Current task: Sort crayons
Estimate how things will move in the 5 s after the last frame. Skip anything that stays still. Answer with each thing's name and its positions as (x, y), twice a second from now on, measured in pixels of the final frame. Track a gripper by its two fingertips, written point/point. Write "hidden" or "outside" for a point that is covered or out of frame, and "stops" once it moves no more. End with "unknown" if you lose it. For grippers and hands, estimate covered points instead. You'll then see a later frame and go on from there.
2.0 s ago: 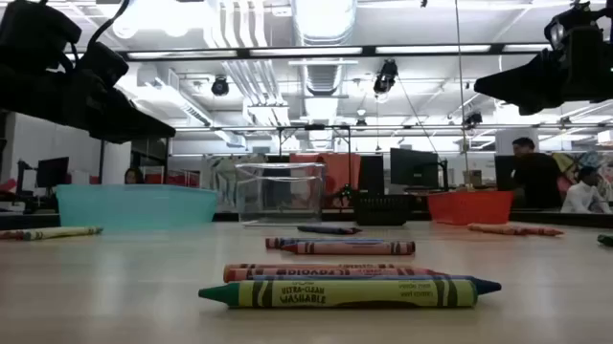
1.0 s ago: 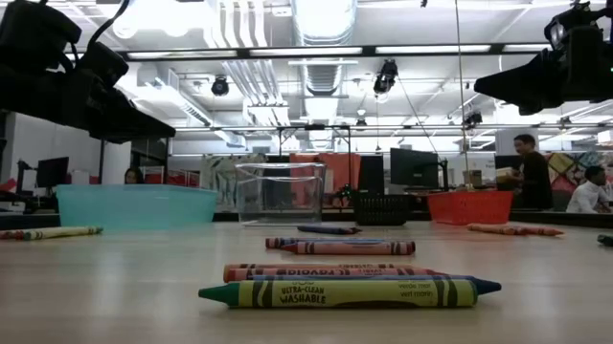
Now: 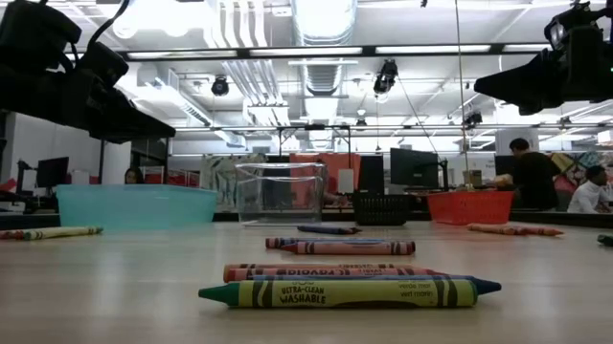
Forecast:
robot's left gripper: (173, 135)/(172, 134) (176, 128)/(176, 127) (188, 66)/(187, 61) (215, 44)/(214, 38) (145, 89)/(147, 84) (6, 129)/(11, 125) outside outside outside outside (137, 120)/(137, 120)
robot's right gripper: (473, 103)/(471, 105) (473, 103)/(471, 105) (469, 92)/(469, 99) (473, 49)/(471, 58) (468, 54)/(466, 63) (464, 64)/(462, 72) (464, 63)/(463, 71) (464, 51)/(462, 60) stops

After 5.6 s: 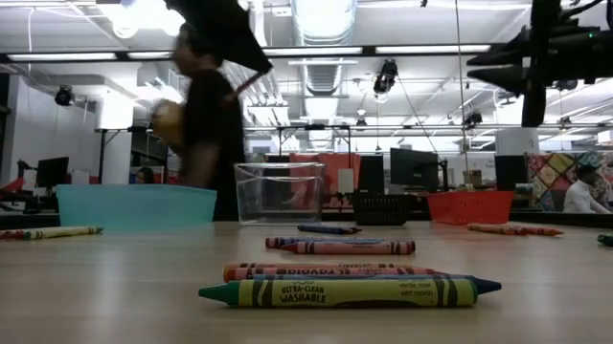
red crayon: (246, 85) (275, 119) (276, 143) (278, 167) (277, 187) (272, 193) (275, 204) (278, 209) (279, 213) (279, 217) (280, 219)
robot's left gripper: (268, 70)/(268, 70) (289, 105)/(289, 105) (306, 145)/(306, 145) (301, 168)/(301, 168) (299, 175)/(299, 175) (295, 187)/(295, 187) (293, 203)/(293, 203) (292, 206)/(292, 206) (294, 191)/(294, 193) (311, 112)/(312, 112) (280, 23)/(280, 19)
robot's right gripper: (459, 81)/(460, 87) (443, 61)/(445, 66) (434, 61)/(437, 65) (431, 67)/(433, 72) (430, 68)/(433, 73) (429, 71)/(432, 76) (429, 73)/(431, 77) (429, 73)/(431, 77) (429, 73)/(431, 77) (419, 77)/(421, 82) (412, 108)/(414, 115)

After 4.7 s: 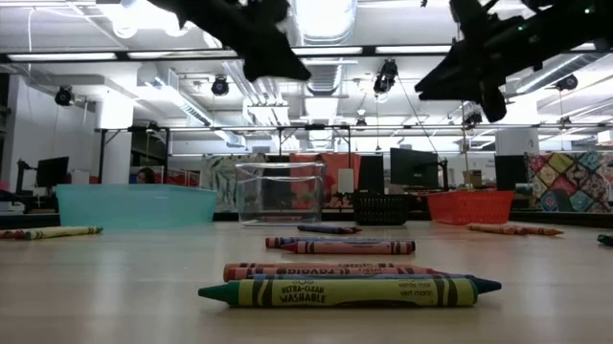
green crayon: (611, 240) (611, 240) (611, 240) (611, 240) (611, 240) (611, 240) (611, 240) (610, 239) (608, 238) (553, 207) (474, 167)
robot's left gripper: (306, 74)/(307, 72) (264, 13)/(264, 9) (262, 18)/(261, 15) (276, 10)/(275, 6) (276, 11)/(276, 8) (276, 12)/(276, 8) (276, 12)/(276, 9) outside stops
robot's right gripper: (413, 94)/(416, 99) (451, 135)/(454, 141) outside outside outside outside/(606, 195) outside outside outside (589, 217)/(589, 217) (407, 135)/(407, 135)

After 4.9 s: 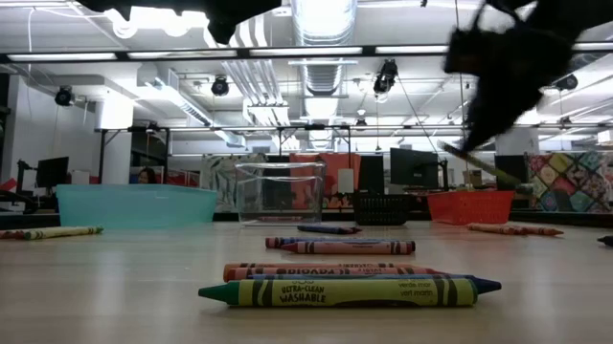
green crayon: (482, 165) (444, 174) (407, 182) (384, 188) (383, 194) (382, 207) (381, 218) stops
robot's left gripper: outside (279, 2)/outside (269, 42)/(270, 41) (263, 55)/(264, 54) (259, 61)/(260, 60) (258, 65)/(259, 63) (249, 79)/(250, 77) (210, 121)/(212, 118) (170, 119)/(173, 115) (90, 152)/(93, 147) outside
robot's right gripper: (450, 153)/(450, 153) (354, 132)/(354, 132) (350, 175)/(350, 175) (366, 173)/(366, 173) (370, 187)/(370, 187) (367, 188)/(373, 189) (357, 168)/(367, 170) (344, 131)/(350, 133) (351, 108)/(352, 109) (347, 103)/(348, 104) (345, 101)/(346, 102)

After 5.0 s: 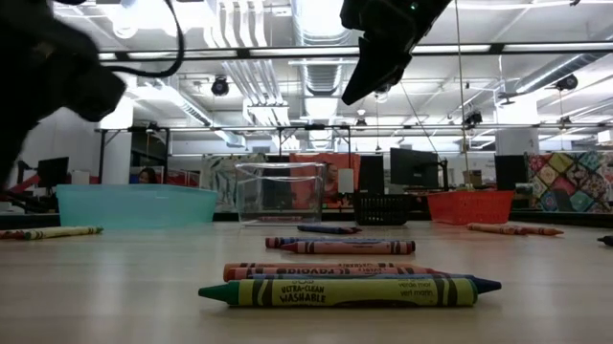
robot's left gripper: outside outside outside outside outside outside outside (0, 176)/(3, 172) (42, 164)/(42, 161) (96, 145)/(96, 143) (102, 146)/(103, 143)
robot's right gripper: (345, 101)/(346, 102) (407, 133)/(406, 133) (439, 153)/(438, 154) (456, 155)/(454, 157) (468, 152)/(466, 153) (515, 134)/(510, 137) (494, 105)/(492, 110) (520, 174)/(523, 173) (552, 199)/(556, 195) (528, 207)/(535, 204) (545, 232)/(552, 228)

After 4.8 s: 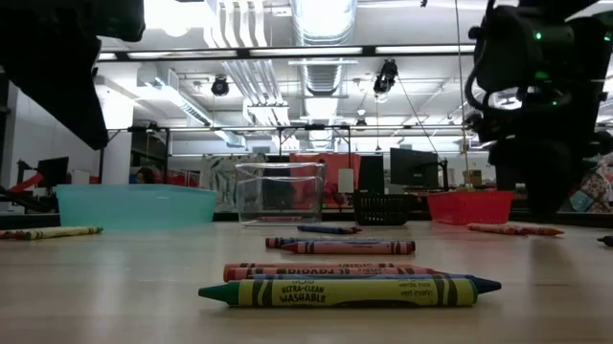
orange crayon: (530, 230) (537, 229) (538, 228) (515, 199) (457, 150) (440, 146) (451, 165) (461, 189) (466, 210) (467, 218) (467, 218)
orange crayon: (495, 228) (495, 228) (480, 228) (460, 230) (446, 230) (437, 230) stops
red-orange crayon: (502, 229) (502, 229) (496, 229) (487, 229) (479, 229) (473, 230) stops
robot's left gripper: (101, 146)/(103, 143) (102, 145)/(104, 142) (113, 139)/(114, 134) (133, 129)/(133, 123) (155, 125)/(155, 121) (188, 137)/(190, 137) (209, 127)/(211, 130) (245, 101)/(247, 99) (252, 104)/(252, 102) (255, 96)/(255, 93) (271, 61)/(269, 54)
robot's right gripper: (541, 223)/(548, 219) (547, 238)/(552, 234) (552, 238)/(552, 238) (526, 201)/(526, 201) (456, 148)/(456, 148) (434, 140)/(434, 140) (468, 173)/(468, 173) (455, 191)/(455, 191) (454, 198)/(460, 198) (420, 146)/(428, 149) (388, 80)/(389, 84)

